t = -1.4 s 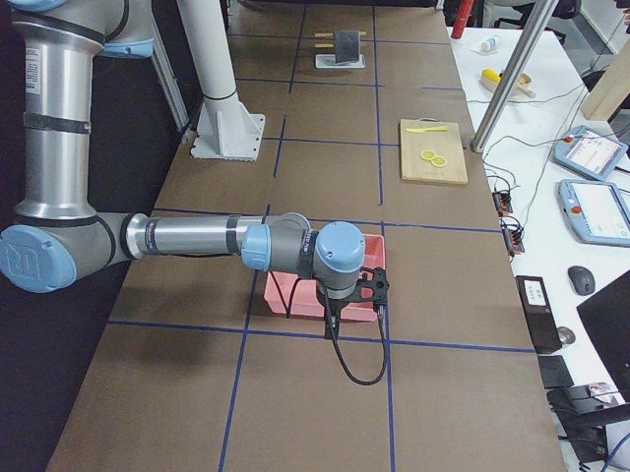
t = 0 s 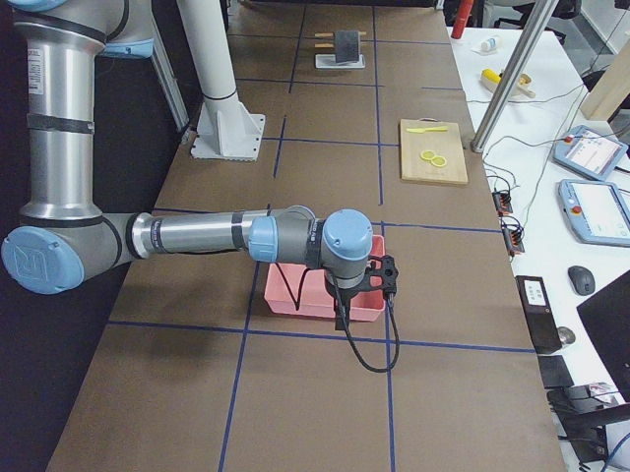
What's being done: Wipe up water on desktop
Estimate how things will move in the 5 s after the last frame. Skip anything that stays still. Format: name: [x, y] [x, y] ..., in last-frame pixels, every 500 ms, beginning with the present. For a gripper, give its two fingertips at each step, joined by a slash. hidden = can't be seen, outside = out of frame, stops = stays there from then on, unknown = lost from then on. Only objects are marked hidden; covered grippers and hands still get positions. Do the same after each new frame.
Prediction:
grey cloth: [346, 46] [346, 46] [346, 46] [346, 46] [346, 46] [346, 46] [346, 46] [346, 45] [344, 44] [345, 41] [352, 31]
left gripper: [342, 329]/[343, 318] [343, 327]/[343, 316] [344, 326]/[344, 315] [344, 324]/[345, 314] [344, 325]/[345, 314] [344, 325]/[345, 314] [344, 325]/[345, 314] [345, 325]/[345, 313] [345, 325]/[345, 313] [345, 323]/[346, 311] [348, 316]/[349, 305]
right gripper: outside outside outside [347, 30]/[347, 26] [346, 34]/[346, 31] [346, 34]/[346, 31] [346, 33]/[346, 31] [346, 32]/[346, 30] [344, 30]/[344, 28] [345, 26]/[345, 24] [352, 15]/[352, 13]

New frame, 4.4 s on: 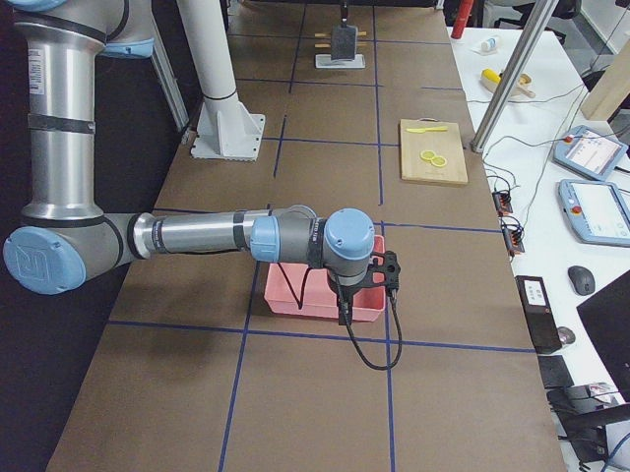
grey cloth: [344, 43] [350, 33] [356, 24] [361, 31] [366, 38] [371, 45] [375, 61] [379, 78] [377, 90] [368, 97] [359, 104]
left gripper: [345, 324]/[345, 313] [348, 318]/[348, 307] [351, 310]/[351, 299] [364, 254]/[364, 244] [378, 198]/[376, 189] [391, 141]/[389, 134] [379, 130]/[380, 124] [366, 122]/[369, 117] [357, 117]/[361, 113] [354, 116]/[358, 112] [351, 116]/[356, 111]
right gripper: [344, 29]/[344, 27] [351, 18]/[351, 16] [357, 8]/[357, 6] [362, 15]/[362, 13] [366, 23]/[367, 21] [371, 30]/[372, 28] [375, 45]/[376, 43] [379, 60]/[381, 59] [378, 72]/[380, 71] [370, 79]/[372, 78] [361, 86]/[363, 86]

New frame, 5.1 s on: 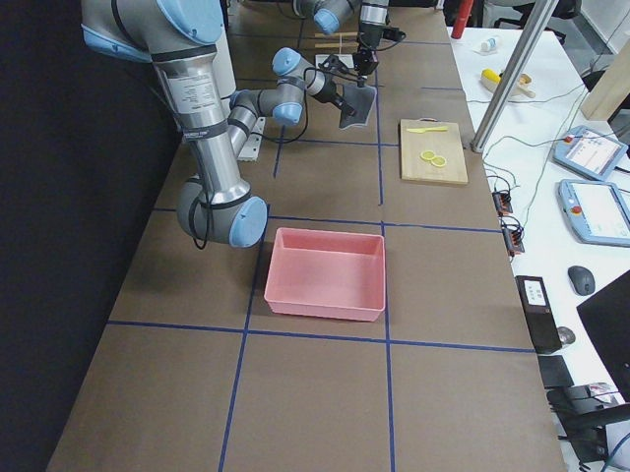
grey cloth: [357, 105] [356, 106] [356, 106] [356, 107] [356, 107] [356, 107] [356, 109] [353, 113] [351, 118] [348, 129] [342, 146]
left gripper: [350, 116]/[355, 111] [350, 116]/[355, 111] [349, 114]/[353, 110] [348, 112]/[351, 109] [347, 111]/[349, 108] [346, 110]/[348, 108] [346, 110]/[348, 108] [345, 108]/[347, 106] [344, 107]/[346, 105] [342, 115]/[344, 113] [339, 131]/[341, 129]
right gripper: [360, 87]/[362, 87] [359, 88]/[361, 88] [359, 89]/[361, 89] [359, 89]/[361, 89] [359, 89]/[361, 89] [359, 89]/[362, 89] [359, 87]/[365, 87] [362, 79]/[372, 81] [365, 71]/[379, 75] outside outside

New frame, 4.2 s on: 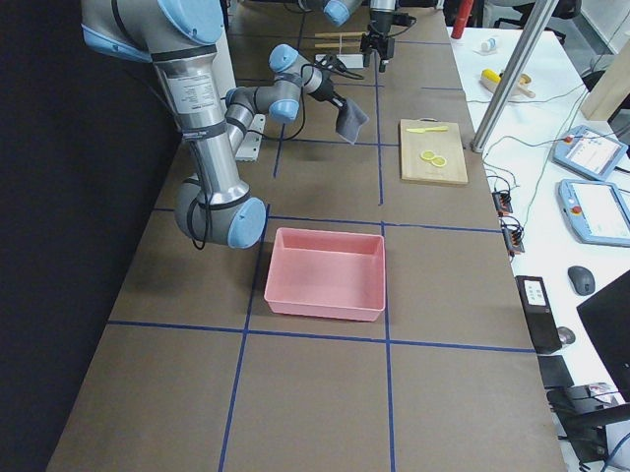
grey cloth: [350, 120] [345, 136] [340, 153] [336, 170] [337, 188] [330, 184] [322, 175] [313, 166] [324, 172] [336, 181] [348, 193]
left gripper: [344, 106]/[345, 104] [340, 122]/[343, 120] [337, 138]/[340, 136] [335, 154]/[338, 153] [336, 175]/[339, 174] [328, 171]/[331, 171] [317, 162]/[320, 161] [306, 152]/[309, 152] [317, 159]/[320, 159] [331, 167]/[334, 167] [348, 178]/[351, 177]

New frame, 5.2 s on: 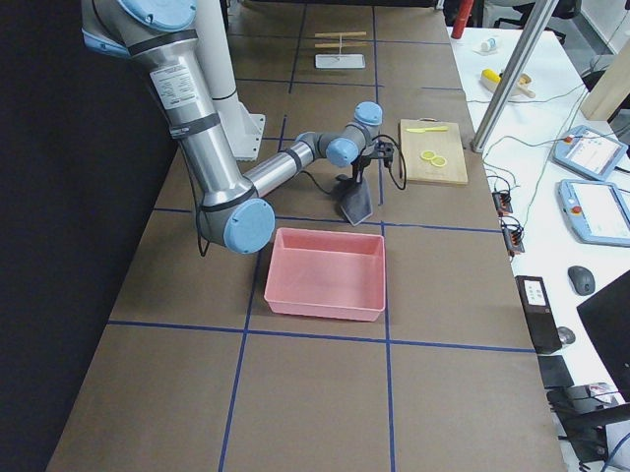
grey cloth: [353, 199] [340, 185] [326, 172] [324, 158] [335, 143] [333, 170] [328, 209] [324, 243] [324, 257] [324, 272] [324, 272]
left gripper: [355, 182]/[358, 181] [337, 171]/[340, 170] [320, 160]/[323, 160] [316, 145]/[319, 145] [329, 124]/[332, 124] [329, 150]/[331, 149] [326, 189]/[327, 187] [326, 225]/[326, 221] [337, 253]/[337, 246] [348, 280]/[347, 270] [349, 310]/[349, 299]

